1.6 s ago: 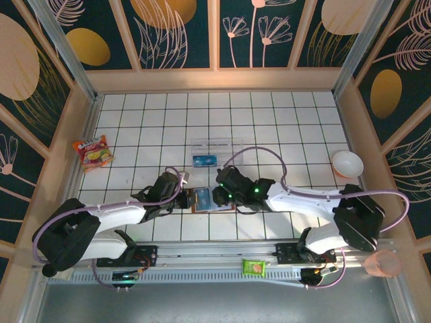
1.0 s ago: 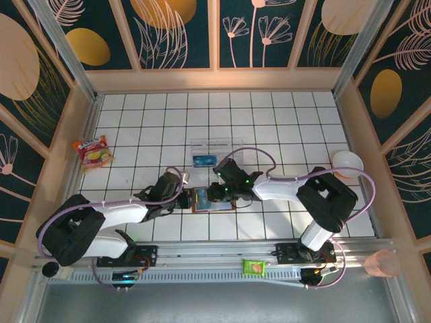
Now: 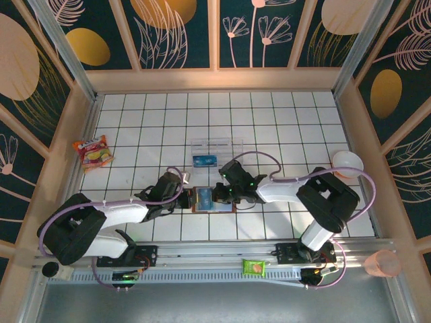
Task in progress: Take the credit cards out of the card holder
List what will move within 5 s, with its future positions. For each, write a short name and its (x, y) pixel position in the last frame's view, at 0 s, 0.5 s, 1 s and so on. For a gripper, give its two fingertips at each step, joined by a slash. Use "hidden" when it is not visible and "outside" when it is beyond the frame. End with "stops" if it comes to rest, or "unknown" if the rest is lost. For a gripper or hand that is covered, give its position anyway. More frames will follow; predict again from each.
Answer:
blue credit card: (205, 199) (209, 199) (214, 199) (216, 194) (217, 183) (213, 173) (203, 162) stops
robot's left gripper: (196, 195)/(196, 195) (196, 195)/(196, 195) (197, 195)/(197, 195) (199, 194)/(199, 194) (199, 194)/(199, 194) (187, 184)/(197, 184) (172, 190)/(190, 186) (166, 193)/(185, 188) (167, 193)/(186, 189) (168, 191)/(187, 186) (168, 191)/(186, 185)
robot's right gripper: (212, 195)/(212, 195) (224, 195)/(224, 195) (222, 194)/(222, 194) (215, 193)/(220, 193) (219, 188)/(219, 188) (213, 163)/(213, 163) (199, 154)/(199, 154) (203, 153)/(203, 153) (204, 154)/(204, 154) (195, 145)/(197, 137) (199, 153)/(206, 148)

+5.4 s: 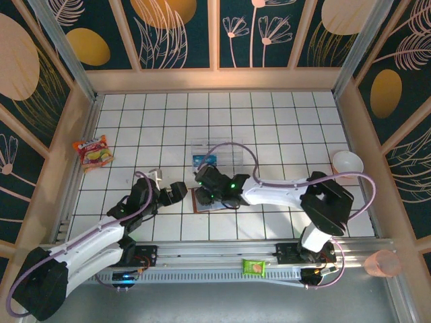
robot's left gripper: (167, 190)/(184, 184) (165, 190)/(182, 183) (172, 192)/(182, 189) (193, 193)/(195, 193) stops
robot's right gripper: (198, 192)/(206, 187) (195, 202)/(202, 197) (199, 199)/(199, 199) (201, 195)/(201, 195) (204, 196)/(204, 196) (227, 195)/(235, 195) (210, 197)/(214, 196) (221, 202)/(225, 201) (206, 196)/(210, 196) stops

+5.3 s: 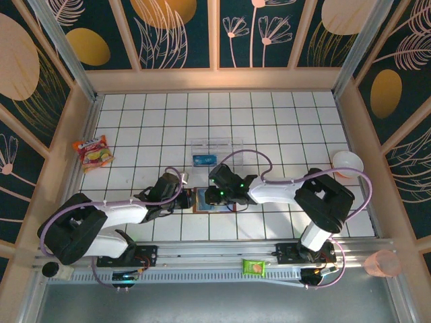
robot's right gripper: (206, 196)/(211, 196) (207, 192)/(212, 192) (208, 192)/(212, 191) (211, 194)/(215, 194) (212, 195)/(213, 195) (220, 193)/(220, 193) (217, 195)/(219, 195) (215, 195)/(218, 195) (213, 198)/(216, 198) stops

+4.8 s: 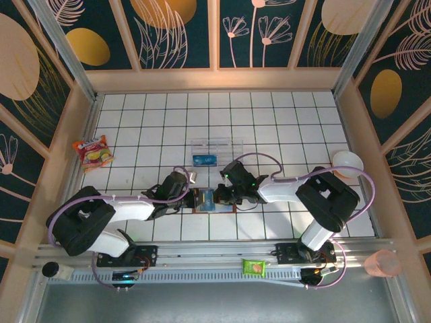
blue credit card: (209, 200) (213, 199) (219, 198) (216, 197) (218, 192) (221, 170) (209, 161) (206, 159) stops
robot's left gripper: (203, 195)/(204, 195) (202, 196)/(202, 196) (202, 196)/(202, 196) (204, 196)/(204, 196) (204, 196)/(205, 196) (201, 193)/(206, 193) (179, 186)/(197, 184) (172, 193)/(191, 190) stops
robot's right gripper: (213, 198)/(213, 198) (218, 195)/(218, 195) (221, 194)/(221, 194) (216, 195)/(219, 195) (217, 192)/(217, 192) (222, 165)/(222, 165) (211, 158)/(211, 158) (204, 155)/(204, 155) (205, 153)/(205, 153) (206, 155)/(206, 155) (202, 153)/(202, 147)

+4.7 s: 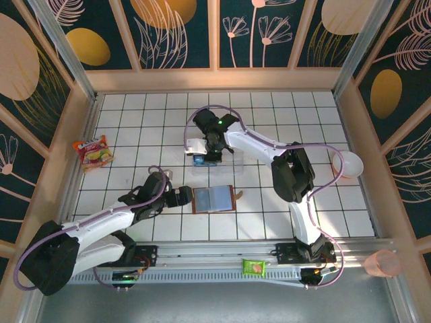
robot's left gripper: (169, 195)/(189, 191) (171, 191)/(190, 187) (170, 191)/(189, 186) (167, 189)/(185, 183) (165, 193)/(182, 188) (173, 193)/(182, 191) (194, 195)/(195, 195) (196, 197)/(196, 196) (197, 197)/(197, 197) (197, 197)/(197, 197) (198, 193)/(198, 193)
robot's right gripper: (206, 157)/(206, 154) (195, 145)/(197, 138) (202, 164)/(208, 160) (196, 202)/(203, 198) (194, 204)/(200, 200) (198, 201)/(199, 201) (199, 198)/(199, 198) (206, 198)/(206, 198) (217, 191)/(224, 190) (217, 199)/(220, 199) (211, 197)/(216, 196)

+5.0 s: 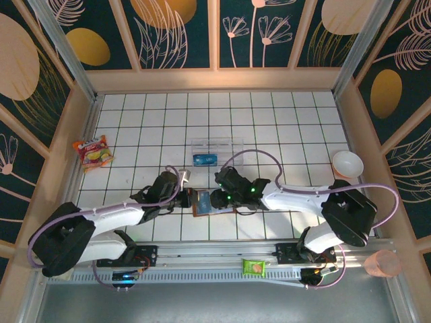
robot's right gripper: (212, 198)/(216, 196) (202, 201)/(208, 200) (203, 202)/(209, 201) (204, 202)/(210, 200) (201, 198)/(208, 197) (201, 200)/(207, 198) (202, 201)/(208, 199) (204, 201)/(210, 199) (207, 199)/(214, 198) (210, 192)/(216, 191) (212, 195)/(217, 194)

